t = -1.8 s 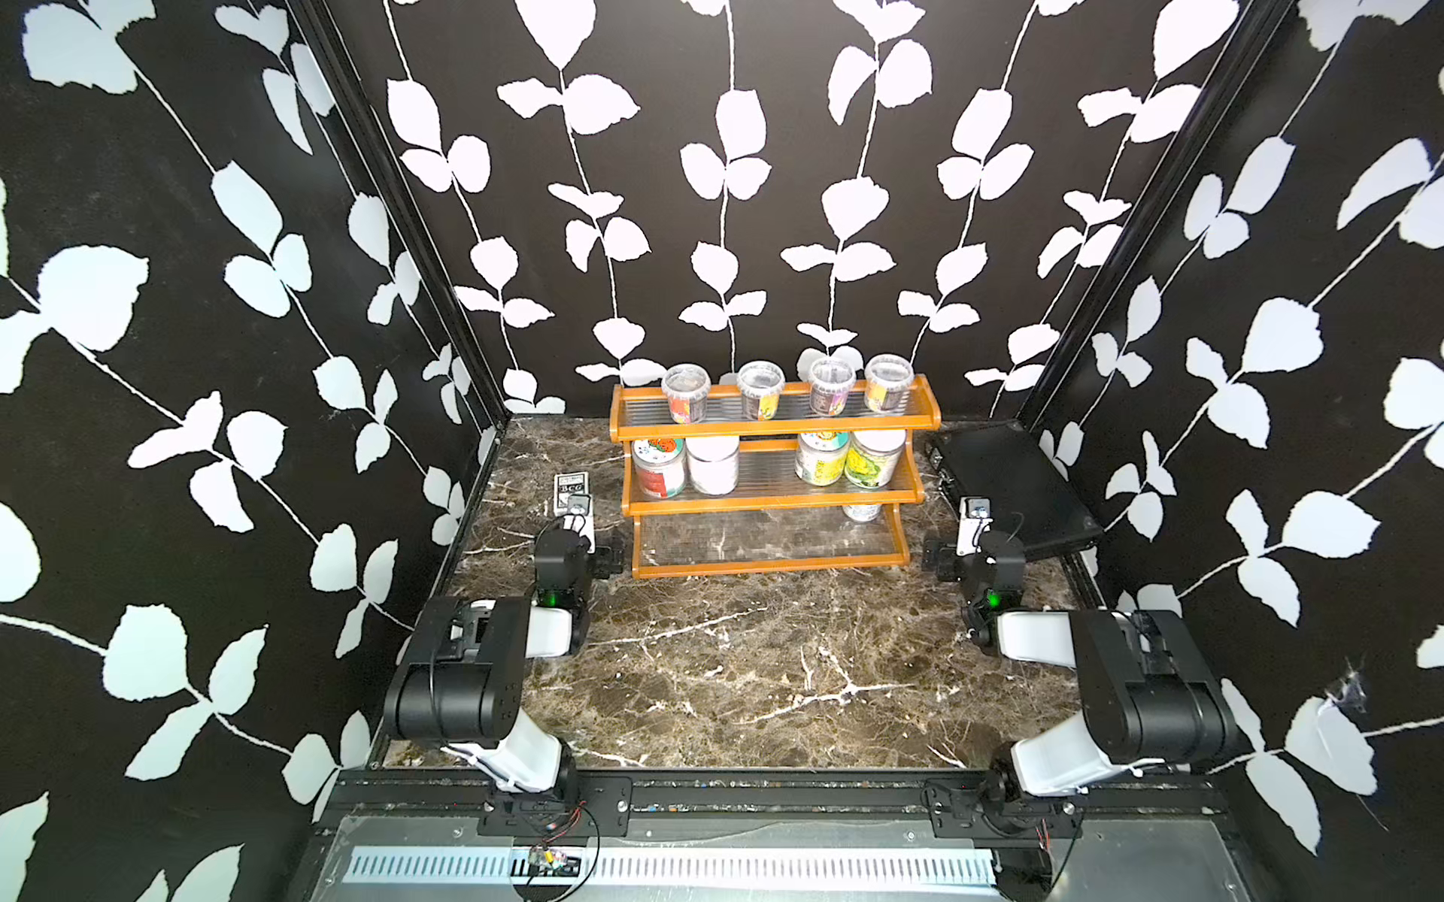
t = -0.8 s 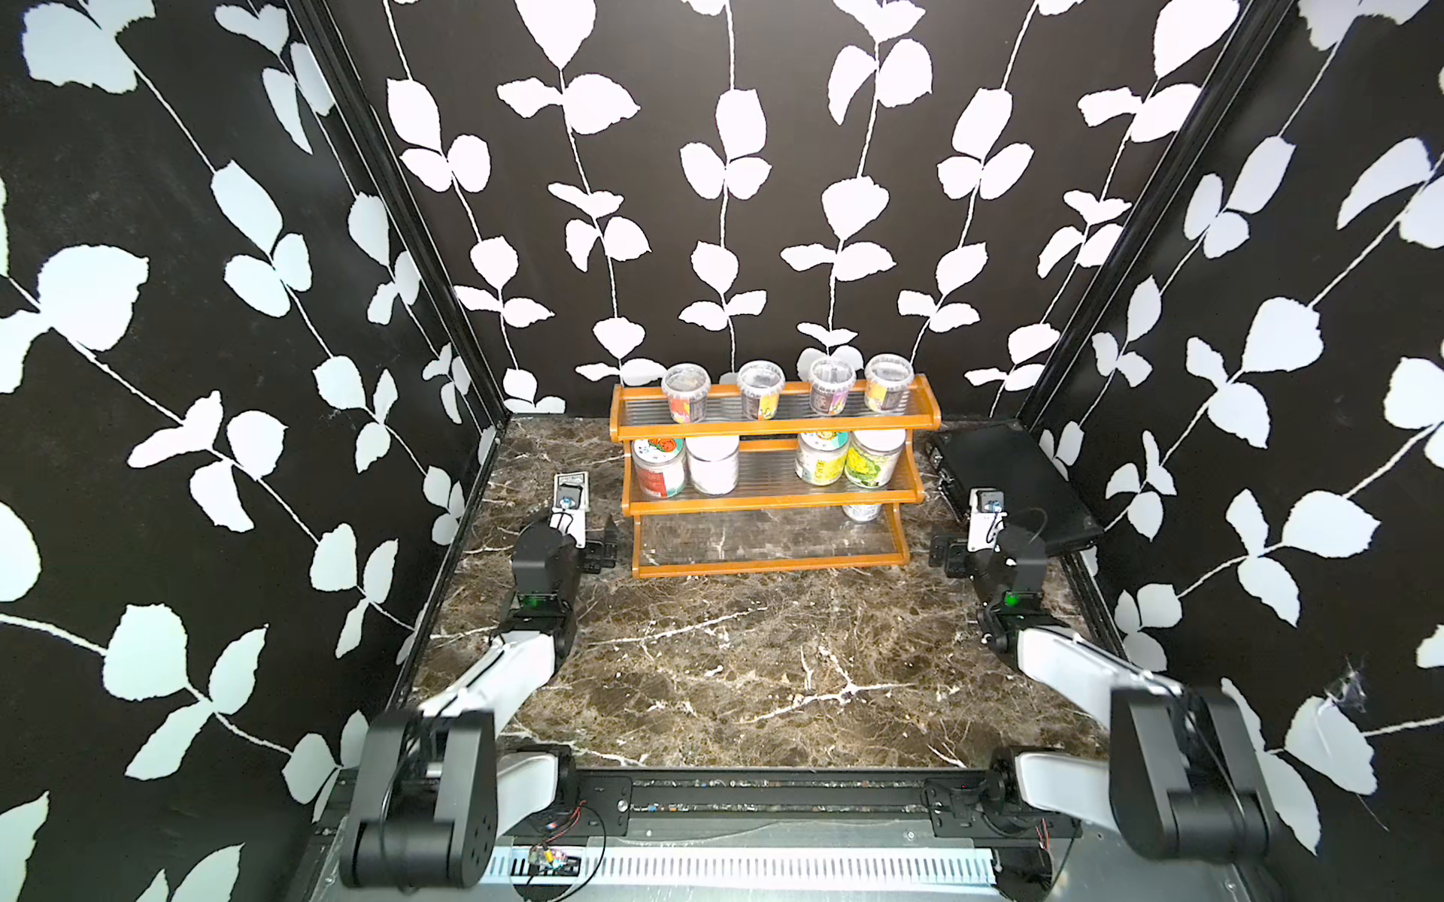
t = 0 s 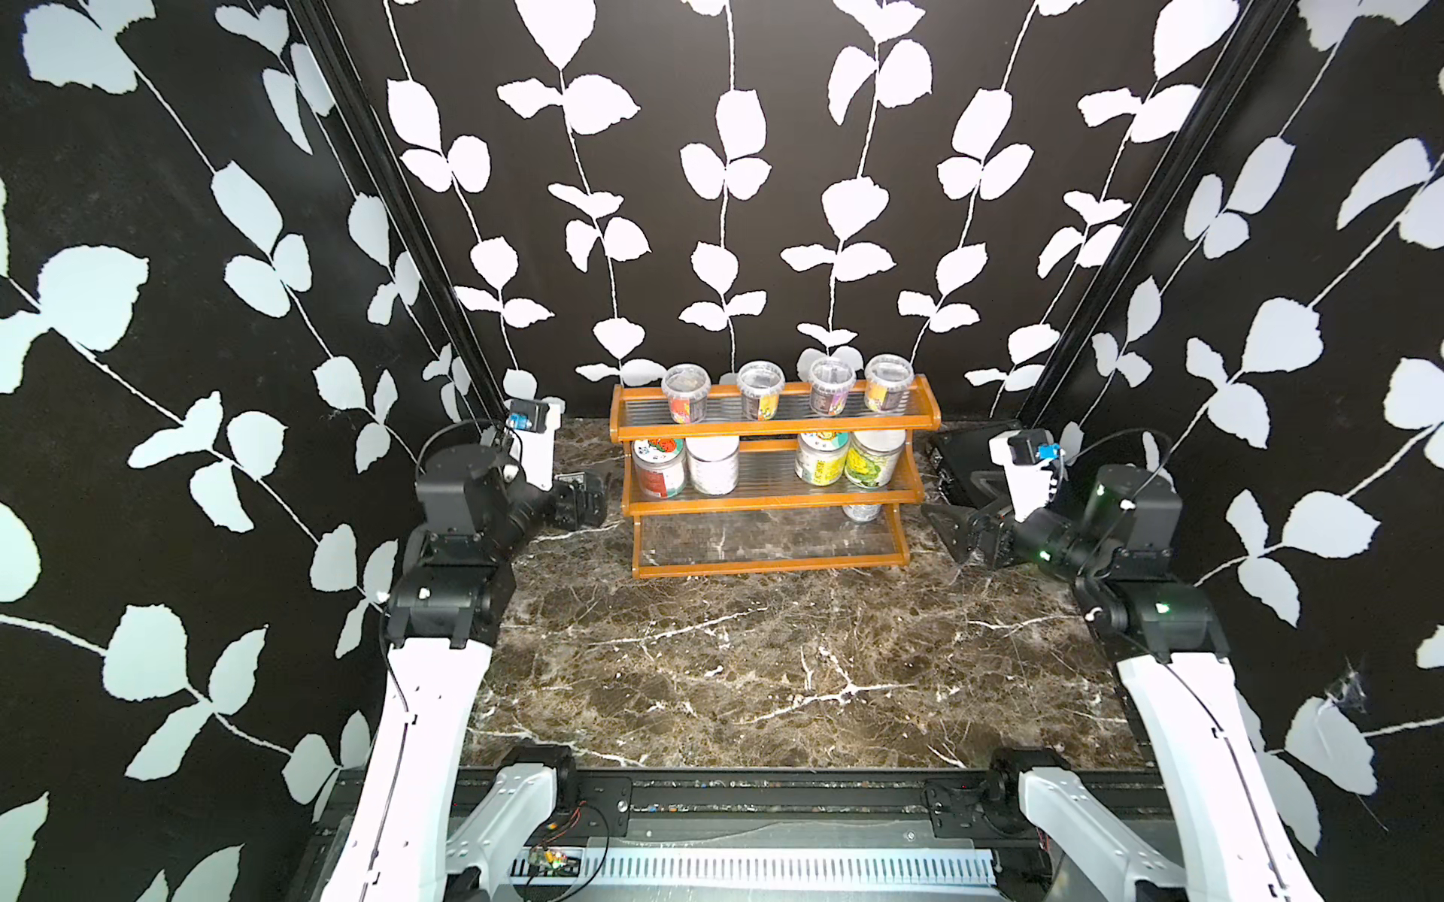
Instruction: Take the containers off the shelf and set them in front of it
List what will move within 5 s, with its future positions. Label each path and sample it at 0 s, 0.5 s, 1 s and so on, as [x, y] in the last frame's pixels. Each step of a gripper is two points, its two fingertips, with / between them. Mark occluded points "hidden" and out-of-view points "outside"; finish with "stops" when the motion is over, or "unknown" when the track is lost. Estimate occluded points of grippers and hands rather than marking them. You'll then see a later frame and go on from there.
small clear tub with red-orange label: [686, 392] [686, 392] [686, 392] [687, 392] [689, 382] [700, 425] [714, 536] [709, 600] [694, 616] [682, 616] [679, 616]
robot's left gripper: [549, 452]/[613, 466] [636, 390]/[691, 413] [650, 377]/[701, 396] [670, 373]/[709, 387] [674, 371]/[709, 384] [687, 379]/[726, 400] [705, 545]/[737, 570] [688, 587]/[721, 606] [677, 608]/[710, 623] [655, 603]/[704, 620] [651, 567]/[707, 588]
robot's right gripper: [924, 506]/[968, 481] [885, 482]/[921, 445] [870, 483]/[909, 450] [868, 481]/[908, 448] [867, 480]/[907, 446] [859, 495]/[893, 459] [831, 562]/[858, 514] [826, 560]/[854, 510] stops

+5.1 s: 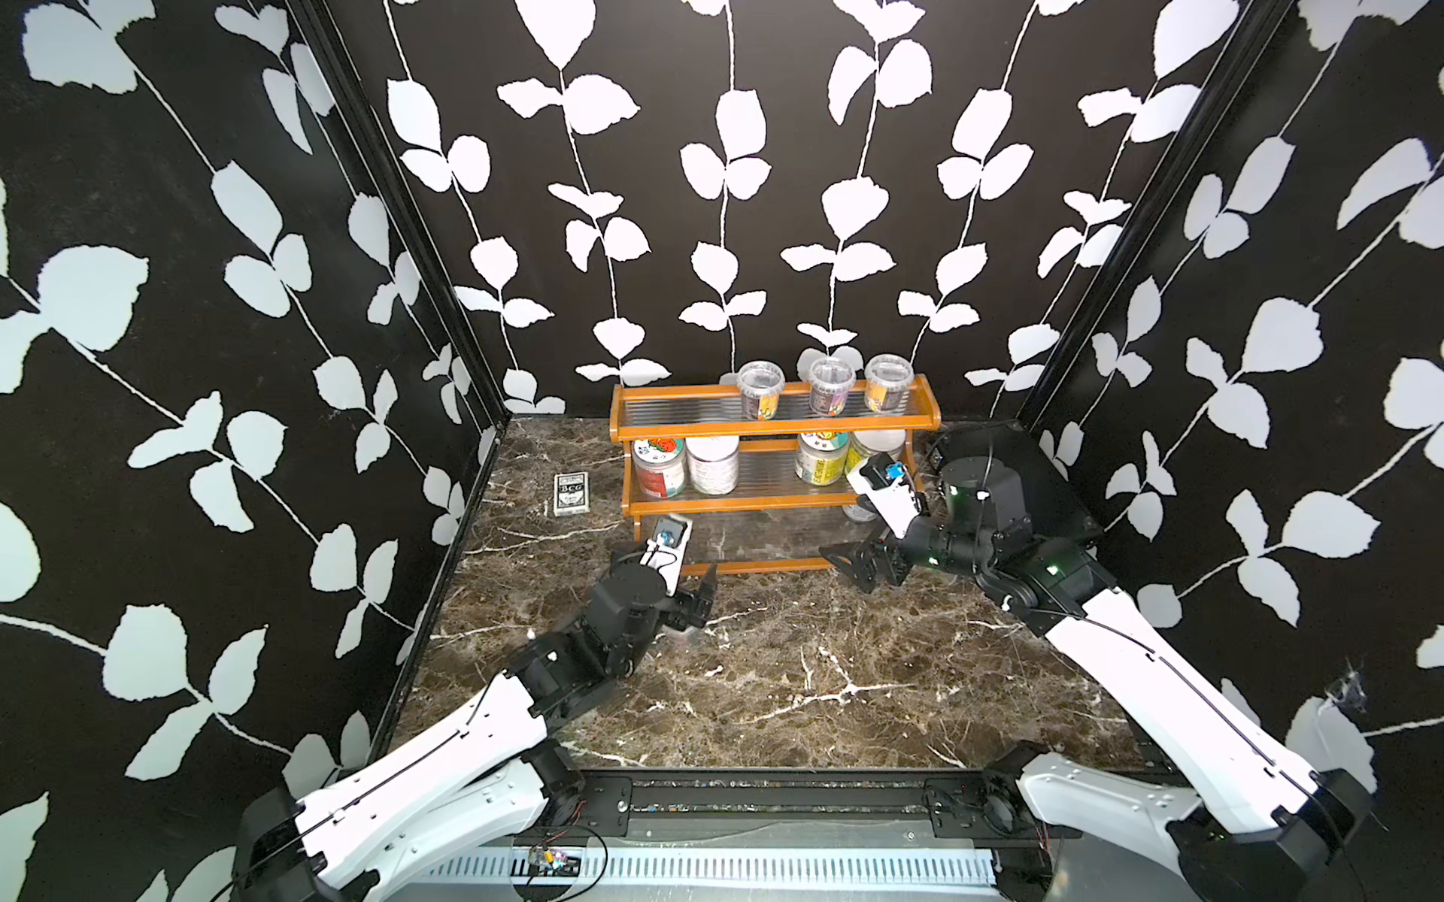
small clear tub with yellow label: [760, 390] [760, 390] [760, 390] [764, 386] [765, 380] [765, 454] [765, 541] [765, 605] [755, 613] [748, 615] [743, 616]
robot's left gripper: [653, 543]/[711, 566] [696, 407]/[754, 437] [732, 375]/[782, 400] [749, 370]/[782, 384] [752, 364]/[784, 379] [769, 411]/[805, 439] [746, 539]/[779, 567] [751, 591]/[781, 613] [737, 596]/[767, 615] [734, 600]/[765, 618] [724, 595]/[767, 620]
robot's right gripper: [821, 551]/[855, 507] [849, 518]/[893, 485] [857, 511]/[904, 482] [858, 509]/[904, 480] [860, 512]/[907, 483] [857, 528]/[901, 496] [857, 540]/[900, 506] [859, 546]/[901, 511] stops

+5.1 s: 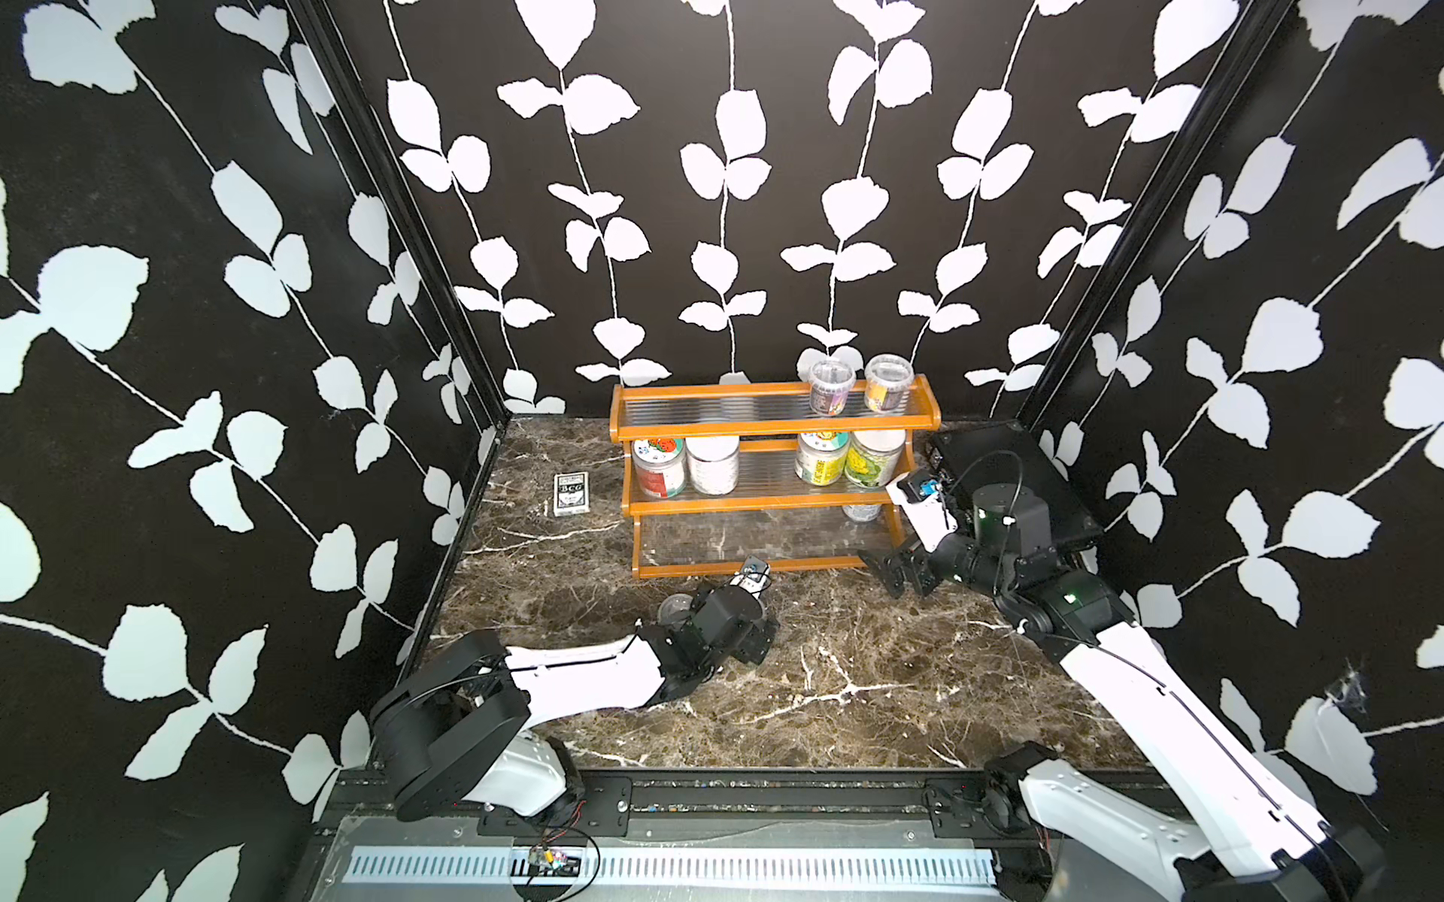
small clear tub with pink label: [828, 386] [828, 386] [828, 386] [828, 385] [828, 384] [828, 382] [828, 379] [837, 426] [817, 568] [803, 598] [801, 611]
robot's left gripper: [725, 591]/[769, 617] [715, 522]/[768, 550] [674, 462]/[729, 483] [674, 464]/[727, 484] [668, 471]/[722, 490] [665, 479]/[719, 497] [665, 480]/[718, 498] [659, 468]/[713, 490] [662, 476]/[714, 499] [660, 490]/[712, 512] [663, 495]/[714, 517]
robot's right gripper: [859, 551]/[902, 515] [848, 492]/[896, 467] [813, 414]/[875, 405] [806, 392]/[868, 389] [806, 373]/[856, 373] [809, 374]/[854, 374] [806, 373]/[846, 371] [819, 407]/[859, 389] [803, 577]/[832, 551] [790, 606]/[816, 582] [790, 620]/[815, 597]

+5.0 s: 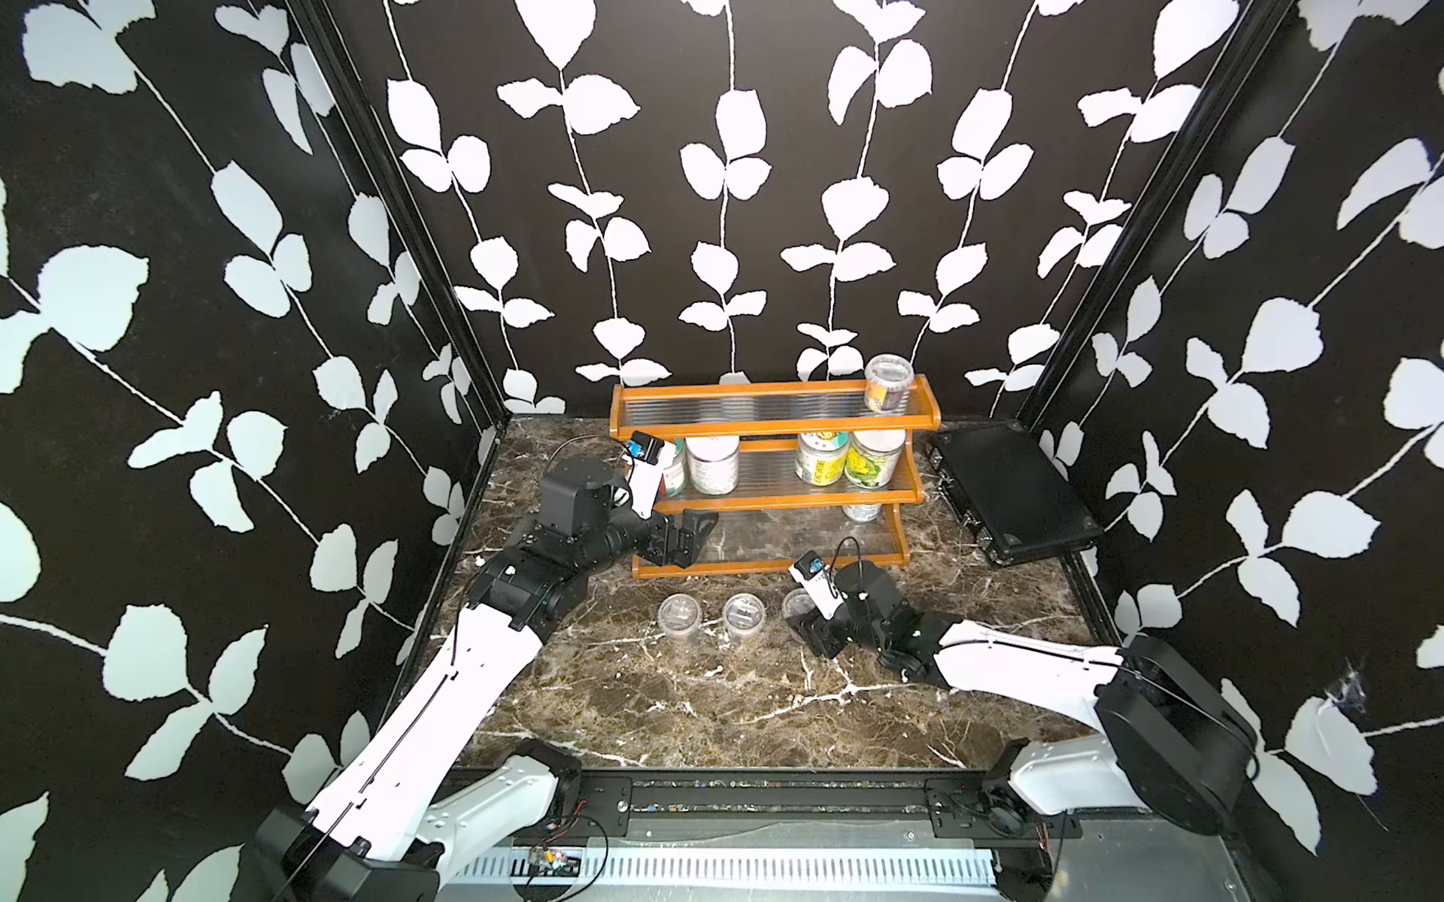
small clear tub with orange label: [887, 383] [887, 383] [887, 383] [887, 383] [887, 383] [887, 383] [886, 382] [884, 387] [886, 467] [895, 649] [898, 728]
robot's right gripper: [790, 620]/[815, 597] [781, 620]/[808, 594] [795, 624]/[832, 585] [890, 468]/[947, 455] [893, 383]/[947, 377] [862, 382]/[913, 377] [864, 385]/[899, 380] [865, 393]/[897, 382] [865, 444]/[900, 426] [854, 445]/[897, 426] [865, 552]/[919, 535]

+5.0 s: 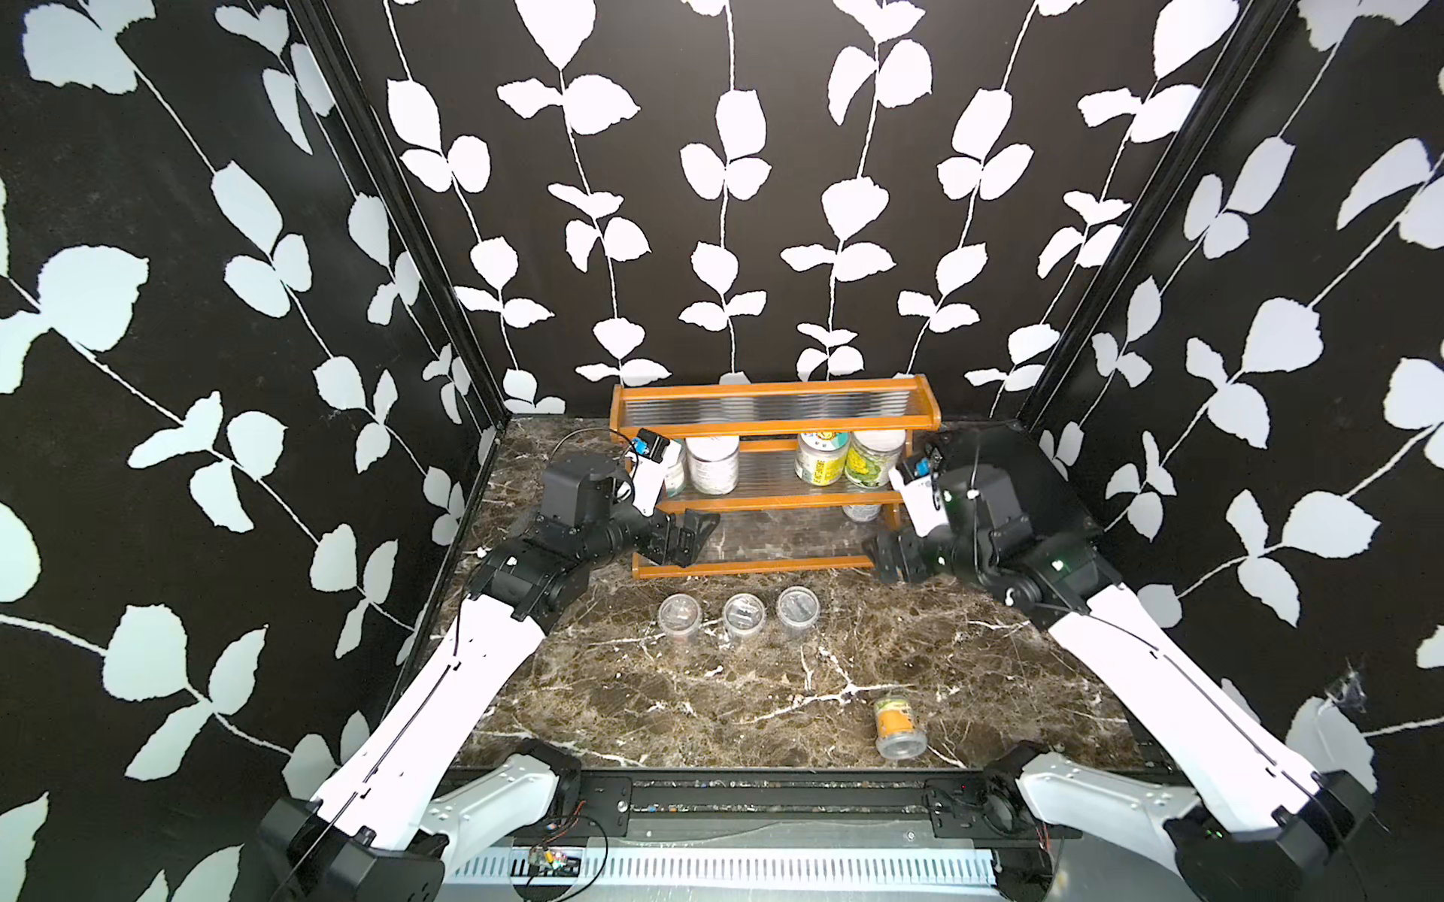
small clear tub with orange label: [898, 728] [900, 728] [900, 728] [900, 728] [911, 701] [905, 632] [864, 596] [862, 602] [861, 601] [853, 605] [853, 574]
robot's left gripper: [665, 495]/[715, 518] [667, 517]/[716, 537] [666, 522]/[714, 541] [666, 524]/[714, 543] [692, 532]/[736, 566] [773, 574]/[776, 646] [847, 581]/[822, 645] [857, 581]/[829, 629] [853, 588]/[840, 612] [840, 594]/[836, 624] [837, 580]/[846, 611]
robot's right gripper: [864, 543]/[916, 525] [876, 674]/[937, 658] [872, 735]/[932, 719] [882, 744]/[929, 738] [898, 716]/[940, 712] [891, 655]/[929, 644] [856, 625]/[882, 615] [843, 622]/[866, 613] [840, 622]/[862, 612] [841, 592]/[873, 593] [865, 565]/[903, 573]

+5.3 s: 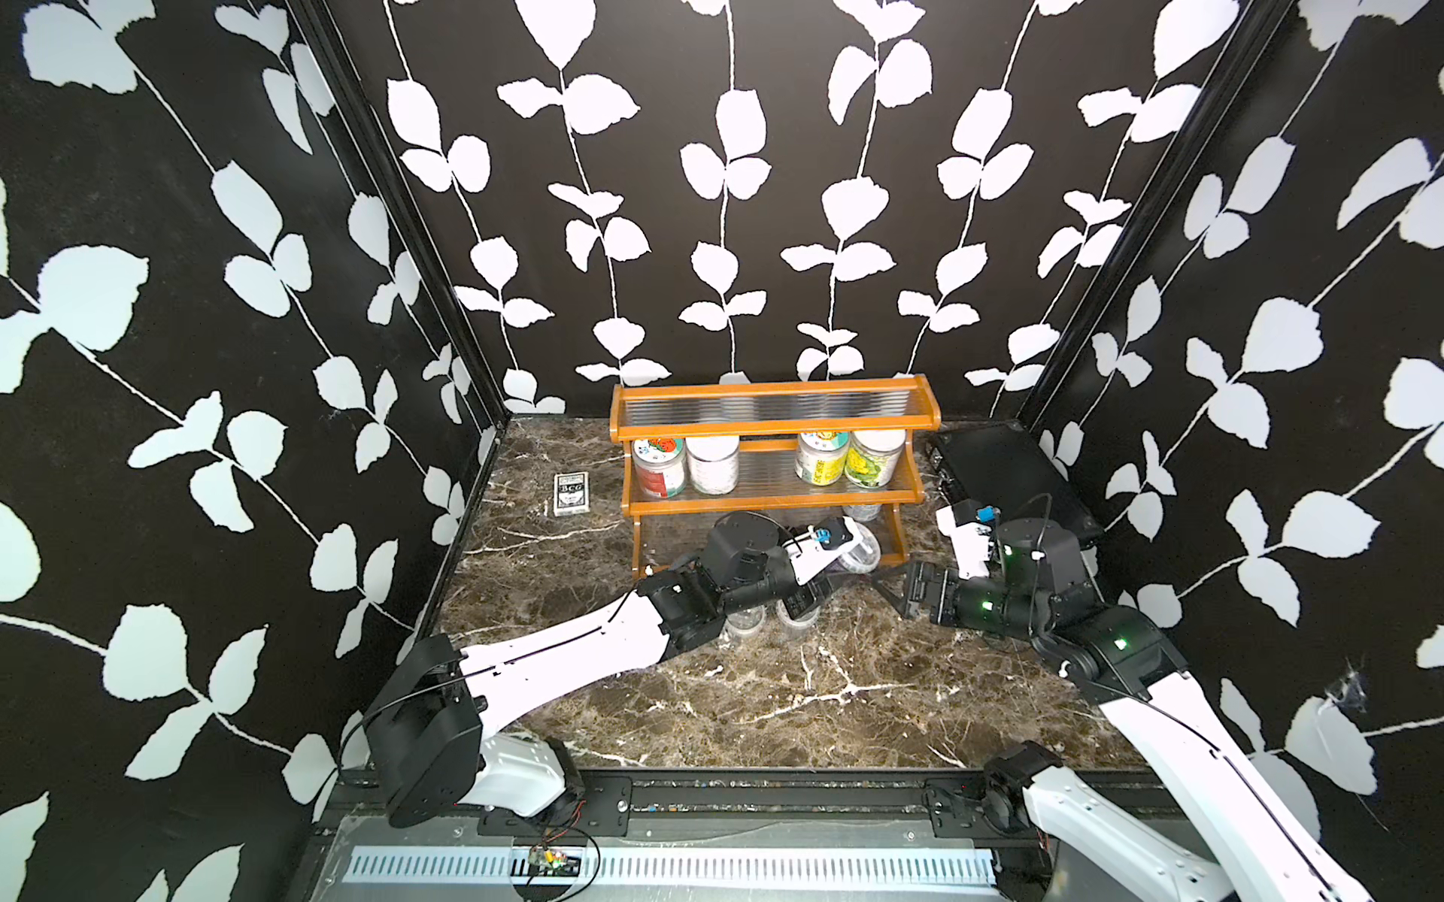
small clear tub with orange label: [853, 557] [857, 557] [857, 561] [879, 583] [870, 599] [859, 609] stops
robot's left gripper: [838, 545]/[853, 574] [846, 551]/[862, 580] [846, 544]/[869, 584] [793, 528]/[830, 581] [677, 514]/[732, 536] [636, 506]/[694, 519] [614, 481]/[673, 490] [625, 473]/[680, 482] [630, 462]/[684, 469] [634, 450]/[686, 456] [640, 454]/[684, 460]
robot's right gripper: [873, 579]/[914, 589] [843, 575]/[879, 566] [838, 560]/[865, 553] [862, 584]/[895, 572] [843, 602]/[875, 588] [839, 616]/[871, 604] [837, 613]/[886, 596] [881, 553]/[938, 541] [902, 543]/[962, 532] stops

